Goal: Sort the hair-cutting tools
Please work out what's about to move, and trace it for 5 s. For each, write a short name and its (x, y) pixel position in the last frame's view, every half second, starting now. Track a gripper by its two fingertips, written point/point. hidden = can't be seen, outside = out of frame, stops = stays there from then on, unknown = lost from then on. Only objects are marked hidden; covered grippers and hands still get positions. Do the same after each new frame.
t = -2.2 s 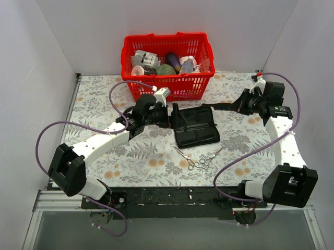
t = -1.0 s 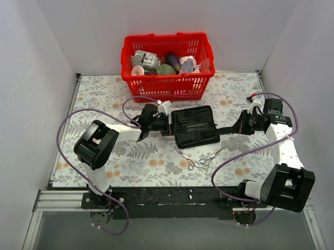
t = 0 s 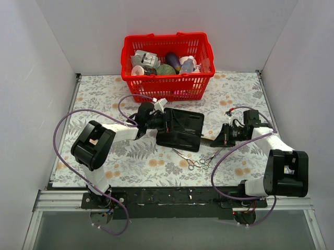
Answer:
black zippered tool case: (181, 130) (173, 132) (170, 134) (167, 136) (165, 137) (162, 137) (162, 137) (164, 133) stops
black comb: (201, 140) (193, 141) (188, 142) (183, 144) (178, 148) (172, 151) (172, 150) (173, 149) (173, 149) (171, 148) (168, 145)
silver hair-cutting scissors: (187, 159) (186, 160) (185, 161) (183, 162) (181, 162) stops
robot's left gripper: (174, 131)/(184, 129) (165, 124)/(177, 121) (161, 119)/(175, 117) (161, 119)/(175, 116) (161, 119)/(175, 117) (161, 120)/(174, 117) (156, 120)/(170, 118) (149, 116)/(164, 113) (145, 126)/(161, 124) stops
robot's right gripper: (210, 145)/(210, 145) (202, 148)/(202, 148) (198, 148)/(198, 148) (191, 147)/(191, 147) (186, 152)/(186, 152) (178, 157)/(178, 157) (176, 155)/(176, 155) (178, 155)/(178, 155) (178, 155)/(178, 155) (177, 156)/(177, 156) (171, 149)/(171, 149)

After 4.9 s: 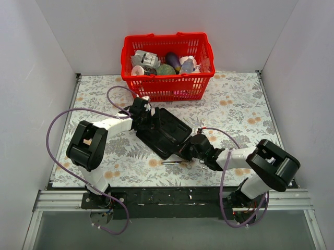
black zippered tool case: (164, 133) (162, 133) (161, 132) (161, 132) (160, 132) (158, 131) stops
black comb: (169, 145) (167, 143) (164, 142) (164, 142) (164, 141) (160, 139) (159, 138) stops
robot's left gripper: (145, 128)/(161, 126) (145, 127)/(160, 125) (146, 123)/(161, 122) (146, 133)/(162, 131) (148, 135)/(164, 133) (147, 133)/(163, 132) (147, 133)/(163, 131) (147, 133)/(163, 132) (149, 134)/(165, 132) (145, 123)/(162, 122) (139, 136)/(156, 133)
robot's right gripper: (172, 150)/(172, 150) (168, 149)/(168, 149) (165, 147)/(165, 147) (165, 147)/(165, 147) (165, 147)/(165, 147) (160, 146)/(160, 146) (155, 136)/(161, 145) (160, 144)/(169, 153) (161, 129)/(177, 128) (181, 150)/(181, 150) (171, 148)/(171, 148)

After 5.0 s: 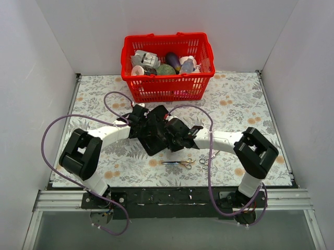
black comb: (158, 137) (158, 137) (158, 137) (158, 137) (158, 137) (158, 137) (158, 137) (157, 135) (156, 130) stops
robot's right gripper: (171, 148)/(171, 148) (165, 144)/(165, 144) (165, 145)/(165, 145) (164, 153)/(164, 153) (162, 153)/(162, 153) (162, 153)/(162, 153) (162, 152)/(162, 152) (161, 147)/(161, 147) (159, 142)/(159, 142) (160, 142)/(160, 142) (170, 135)/(170, 135)

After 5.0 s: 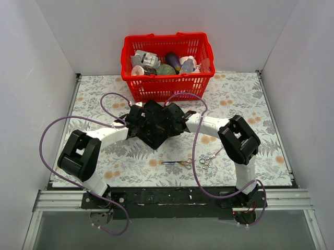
silver hair-cutting scissors: (179, 163) (179, 163) (179, 163) (179, 163) (179, 163) (179, 163) (179, 163) (179, 163) (179, 165) (179, 164) (180, 155)
robot's left gripper: (140, 134)/(156, 131) (140, 134)/(156, 132) (144, 133)/(160, 130) (143, 126)/(159, 124) (143, 131)/(159, 129) (141, 132)/(156, 131) (138, 134)/(154, 133) (138, 134)/(154, 133) (138, 135)/(154, 133) (137, 133)/(153, 132) (141, 119)/(158, 117)
robot's right gripper: (169, 135)/(169, 135) (174, 137)/(174, 137) (179, 131)/(186, 128) (192, 156)/(198, 152) (186, 161)/(193, 152) (180, 162)/(185, 152) (181, 165)/(184, 155) (182, 171)/(185, 161) (182, 167)/(183, 163) (182, 166)/(183, 163) (183, 157)/(185, 155)

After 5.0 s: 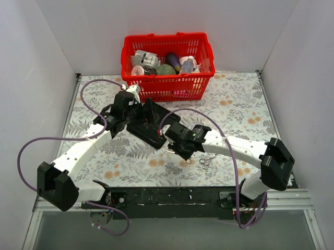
black zippered tool case: (154, 124) (154, 124) (154, 124) (154, 124) (154, 124) (150, 130) (148, 136) stops
black comb: (156, 128) (156, 128) (156, 128) (156, 128) (156, 127) (153, 133) (152, 138) stops
silver hair-cutting scissors: (180, 155) (188, 144) (190, 141) (192, 142) (194, 143) (194, 144) (194, 143) (190, 139) (184, 130) (175, 123) (169, 126)
robot's left gripper: (141, 119)/(158, 117) (144, 126)/(161, 123) (147, 121)/(163, 119) (154, 104)/(170, 102) (173, 110)/(188, 111) (162, 111)/(176, 112) (151, 121)/(166, 119) (144, 109)/(161, 107) (131, 139)/(148, 134) (127, 152)/(144, 145) (126, 150)/(143, 142)
robot's right gripper: (183, 156)/(185, 154) (193, 142)/(196, 140) (193, 143)/(195, 141) (194, 141)/(196, 139) (196, 145)/(199, 143) (196, 146)/(198, 144) (195, 147)/(198, 145) (191, 140)/(194, 138) (189, 130)/(191, 127) (180, 122)/(181, 119) (177, 126)/(178, 123)

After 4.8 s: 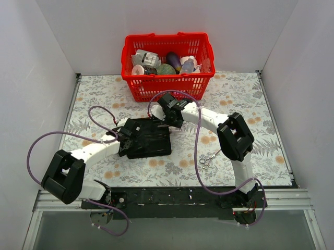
silver hair-cutting scissors: (169, 126) (169, 126) (169, 126) (169, 126) (169, 126) (167, 128) (163, 129) (159, 129) (154, 129) stops
robot's left gripper: (127, 152)/(143, 144) (124, 141)/(140, 133) (124, 141)/(139, 132) (115, 136)/(131, 128) (111, 141)/(127, 133) stops
robot's right gripper: (177, 126)/(178, 123) (177, 125)/(178, 123) (175, 127)/(176, 124) (175, 127)/(176, 124) (175, 127)/(176, 125) (174, 128)/(174, 125) (168, 128)/(169, 126) (162, 130)/(162, 127) stops

